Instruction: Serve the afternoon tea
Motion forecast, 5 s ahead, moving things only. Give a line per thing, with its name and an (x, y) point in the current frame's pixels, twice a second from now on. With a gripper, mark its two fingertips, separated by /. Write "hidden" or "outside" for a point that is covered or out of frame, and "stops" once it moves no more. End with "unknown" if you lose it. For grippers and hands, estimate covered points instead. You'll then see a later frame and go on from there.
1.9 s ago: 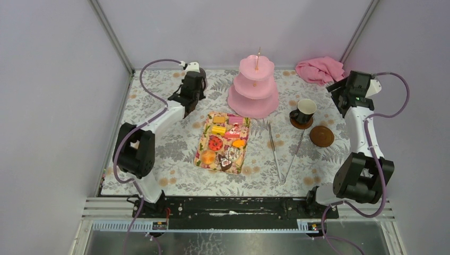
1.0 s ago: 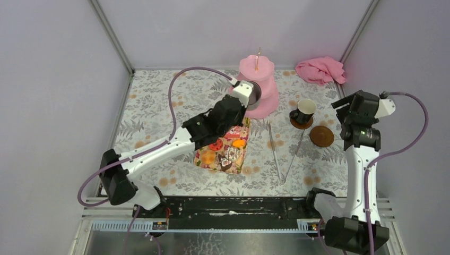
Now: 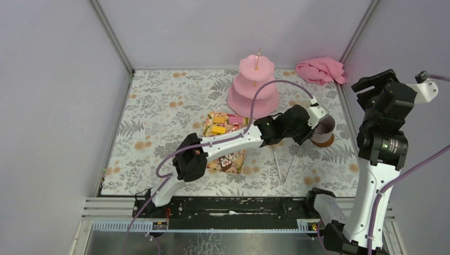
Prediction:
mauve mug: (323, 128) (324, 125) (322, 134) (320, 135) (318, 133) (315, 132) stops
brown wooden coaster: (321, 136) (322, 136) (322, 136) (322, 136) (322, 136) (322, 136) (322, 136) (320, 137) (315, 140) (312, 142) (311, 143)
left gripper: (315, 131)/(319, 127) (315, 128)/(320, 124) (314, 137)/(319, 132) (312, 137)/(316, 132) (310, 135)/(314, 130) (307, 135)/(311, 131) stops
right gripper: (352, 87)/(359, 100) (349, 85)/(356, 98) (345, 84)/(352, 97) (345, 96)/(350, 104) (340, 106)/(344, 115) (329, 119)/(333, 126) (331, 118)/(334, 125) (330, 120)/(333, 127) (324, 123)/(328, 131) (324, 116)/(329, 126) (327, 108)/(334, 119)

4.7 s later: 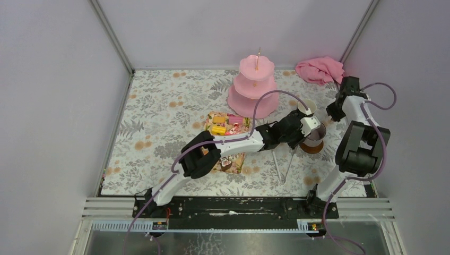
left gripper: (307, 137)/(311, 132) (308, 138)/(312, 134) (309, 139)/(313, 135) (309, 140)/(314, 136) (309, 140)/(314, 136) (312, 142)/(314, 133) (310, 143)/(312, 129) (292, 141)/(288, 129) (268, 138)/(257, 130) (242, 134)/(225, 130) (215, 130)/(195, 131)
right gripper: (326, 109)/(333, 119) (328, 107)/(336, 119) (329, 106)/(337, 118) (329, 105)/(337, 118) (329, 104)/(337, 118) (329, 104)/(337, 118) (330, 104)/(338, 117) (315, 105)/(325, 117) (296, 107)/(307, 116) (275, 113)/(288, 120) (254, 136)/(262, 141)

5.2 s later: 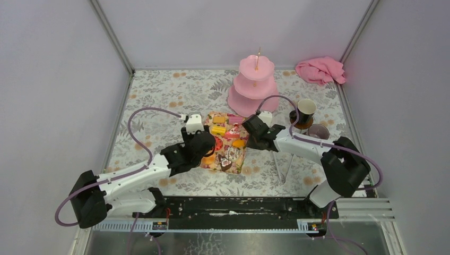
metal tongs: (284, 153) (284, 153) (284, 153) (284, 153) (284, 153) (284, 153) (284, 153) (284, 153) (284, 153) (279, 155) (272, 158)
left gripper: (207, 132)/(188, 134) (204, 133)/(183, 136) (202, 134)/(181, 137) (202, 134)/(181, 137) (204, 132)/(182, 135) (201, 123)/(179, 127) stops
right gripper: (247, 142)/(251, 147) (243, 142)/(246, 147) (241, 143)/(244, 149) (237, 146)/(241, 151) (239, 144)/(246, 149) (240, 116)/(254, 120) (258, 143)/(273, 147) (263, 151)/(280, 152) (264, 153)/(281, 153) (263, 154)/(278, 153) (258, 160)/(271, 157)

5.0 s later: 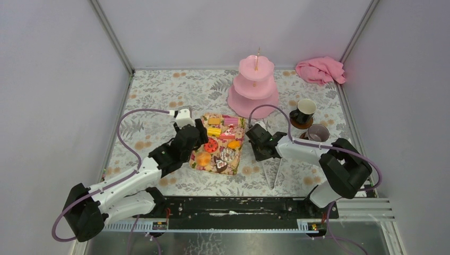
left gripper: (201, 123)/(178, 127) (201, 123)/(178, 127) (201, 123)/(178, 127) (201, 122)/(178, 127) (201, 122)/(178, 127) (201, 122)/(178, 127) (202, 122)/(179, 127) (202, 122)/(179, 127) (204, 122)/(182, 126) (211, 124)/(190, 124) (209, 123)/(189, 125)
right gripper: (257, 160)/(271, 157) (254, 166)/(268, 161) (253, 165)/(273, 163) (255, 168)/(279, 167) (256, 173)/(280, 173) (254, 176)/(277, 176) (253, 173)/(271, 175) (256, 174)/(272, 175) (261, 174)/(277, 175) (263, 174)/(279, 174) (266, 172)/(282, 170)

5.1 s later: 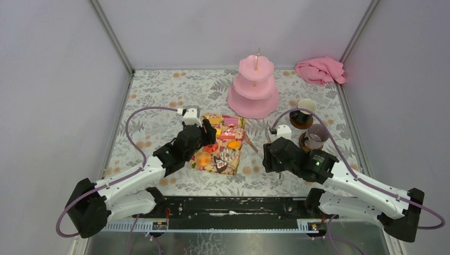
metal tongs: (268, 154) (258, 157) (248, 159) (244, 164) (241, 170) (238, 175) (235, 180) stops
right gripper: (266, 171)/(283, 169) (261, 174)/(275, 169) (255, 176)/(268, 170) (252, 181)/(264, 175) (249, 186)/(261, 180) (246, 191)/(257, 185) (243, 196)/(254, 189) stops

